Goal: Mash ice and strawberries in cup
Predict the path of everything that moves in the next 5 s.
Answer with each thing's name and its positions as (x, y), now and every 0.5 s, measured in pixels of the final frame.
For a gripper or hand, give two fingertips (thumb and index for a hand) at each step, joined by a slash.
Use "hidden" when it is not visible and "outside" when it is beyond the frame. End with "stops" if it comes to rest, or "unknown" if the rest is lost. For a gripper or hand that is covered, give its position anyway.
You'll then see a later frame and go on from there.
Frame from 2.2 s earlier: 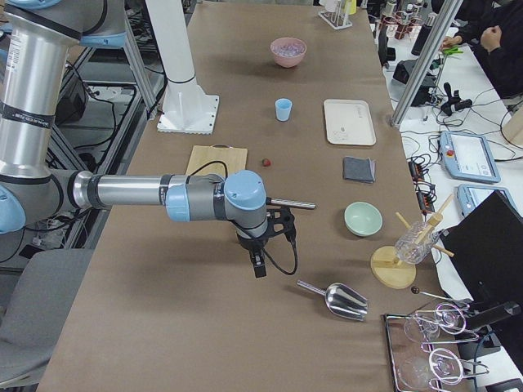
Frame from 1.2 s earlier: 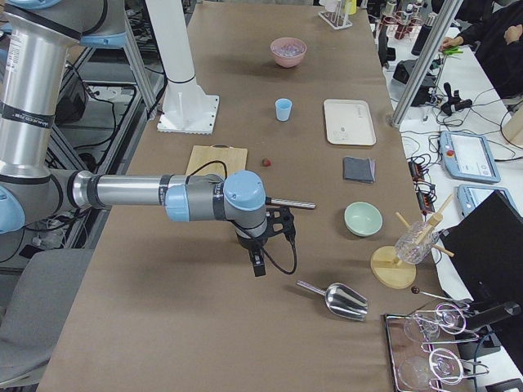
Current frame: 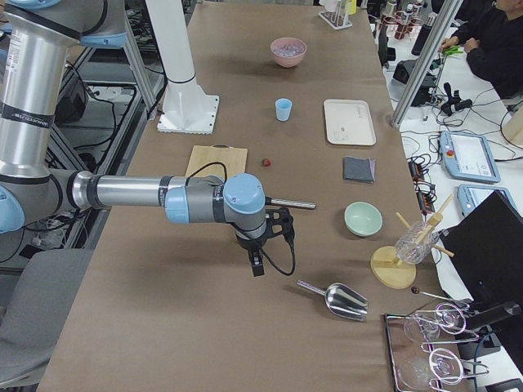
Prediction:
robot's left gripper: outside outside outside outside/(285, 3) (289, 14)/(286, 20) (283, 30)/(281, 37) (279, 39)/(278, 47) (278, 43)/(275, 51) stops

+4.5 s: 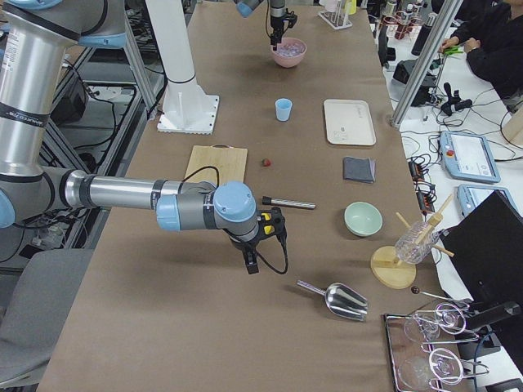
clear ice cube: (277, 50) (277, 50) (277, 50) (277, 47) (278, 44) (278, 44) (284, 61) (289, 79) (297, 96) (322, 103) (320, 103)
hand on the right: (475, 40)/(468, 42) (475, 40)/(468, 42) (475, 40)/(468, 42) (473, 39)/(466, 42) (471, 38)/(464, 42) (468, 38)/(462, 42) (463, 43)/(456, 46) (457, 48)/(451, 51) (454, 51)/(448, 53) stops
robot's left gripper: (278, 46)/(274, 53) (276, 46)/(272, 53) (276, 48)/(272, 54) (276, 48)/(273, 54) (275, 48)/(274, 51) (279, 41)/(278, 43) (290, 49)/(289, 51) (288, 75)/(289, 78) (291, 96)/(292, 99) (287, 99)/(289, 105) (287, 90)/(289, 98)
robot's right gripper: (248, 238)/(254, 267) (248, 238)/(254, 266) (248, 237)/(254, 266) (248, 237)/(254, 265) (247, 235)/(253, 263) (247, 234)/(252, 262) (252, 231)/(257, 259) (268, 215)/(274, 242) (272, 206)/(277, 232) stops

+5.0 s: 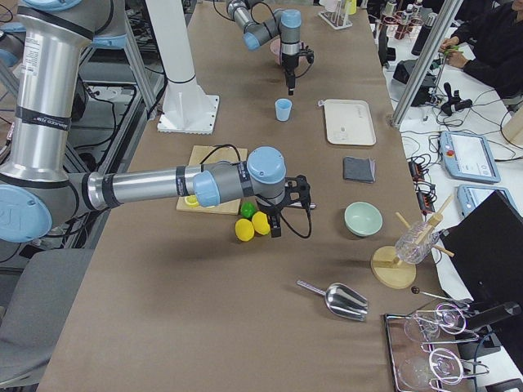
hand on the left: (447, 46)/(441, 49) (447, 46)/(441, 49) (447, 46)/(441, 49) (447, 46)/(441, 49) (447, 46)/(441, 49) (448, 45)/(443, 49) (459, 43)/(457, 47) (470, 41)/(471, 45) (476, 40)/(478, 44) stops
hand on the right: (454, 51)/(448, 53) (454, 51)/(447, 53) (454, 51)/(447, 53) (454, 51)/(447, 53) (454, 51)/(447, 53) (455, 52)/(449, 54) (466, 56)/(461, 58) (478, 60)/(473, 63) (486, 61)/(481, 65) outside outside
robot's left gripper: (287, 89)/(289, 97) (290, 63)/(290, 72) (284, 44)/(286, 52) (281, 43)/(284, 50) (279, 46)/(282, 53) (277, 50)/(280, 57) (275, 52)/(278, 59) stops

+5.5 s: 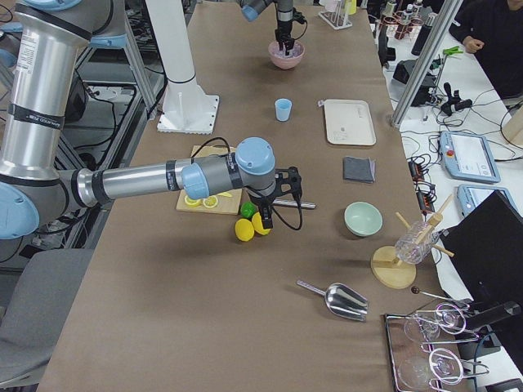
robot's right gripper: (264, 197)/(268, 224) (264, 193)/(268, 219) (264, 191)/(268, 217) (262, 189)/(266, 215) (255, 191)/(260, 218) (254, 188)/(260, 215) (255, 187)/(260, 214) (253, 184)/(258, 211) stops

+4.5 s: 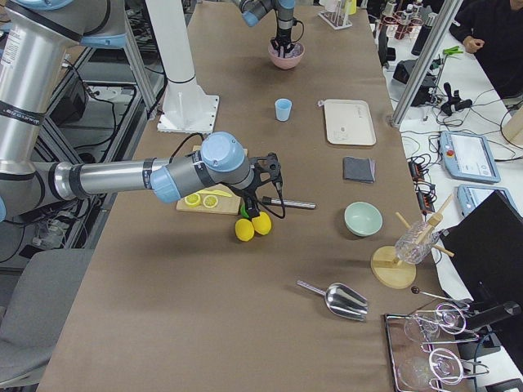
robot's left gripper: (278, 59)/(282, 60) (279, 52)/(283, 53) (283, 56)/(288, 57) (278, 72)/(282, 73) (276, 89)/(280, 91) (278, 98)/(282, 100) (276, 98)/(283, 103) (279, 87)/(289, 94) (283, 61)/(288, 71) (281, 46)/(280, 57) (280, 43)/(280, 53)

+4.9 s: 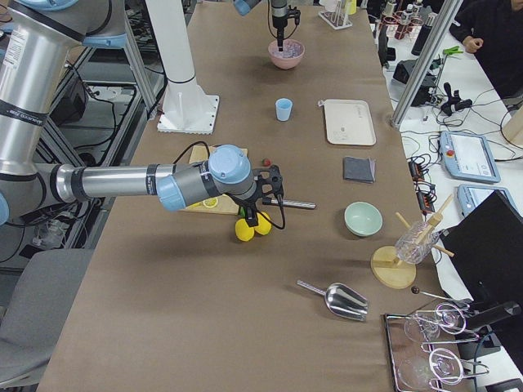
robot's left gripper: (281, 43)/(280, 53) (280, 48)/(280, 57) (280, 51)/(281, 60) (279, 52)/(281, 60) (278, 53)/(281, 61) (278, 55)/(280, 60) (276, 52)/(278, 57) (282, 55)/(285, 59) (286, 70)/(289, 74) (284, 88)/(287, 93) (280, 97)/(282, 101)

